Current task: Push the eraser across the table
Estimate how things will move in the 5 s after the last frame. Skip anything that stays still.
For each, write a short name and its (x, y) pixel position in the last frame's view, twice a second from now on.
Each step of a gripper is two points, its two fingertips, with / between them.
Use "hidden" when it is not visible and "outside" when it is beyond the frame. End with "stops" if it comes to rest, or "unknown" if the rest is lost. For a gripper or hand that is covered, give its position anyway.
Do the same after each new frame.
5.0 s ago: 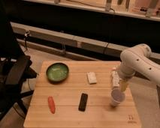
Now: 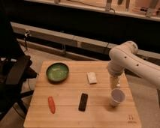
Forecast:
robot's right gripper: (112, 87)/(108, 70) (111, 87)/(106, 70) (109, 87)/(104, 70) (107, 87)/(102, 70) (105, 87)/(99, 71) (104, 87)/(98, 71) (102, 88)/(95, 72) (101, 89)/(94, 73) (100, 89)/(93, 73) (98, 90)/(91, 74) (97, 91)/(90, 75)

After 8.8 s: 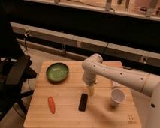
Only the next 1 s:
robot's right gripper: (90, 95)/(84, 81) (90, 96)/(84, 82) (89, 94)/(85, 85)

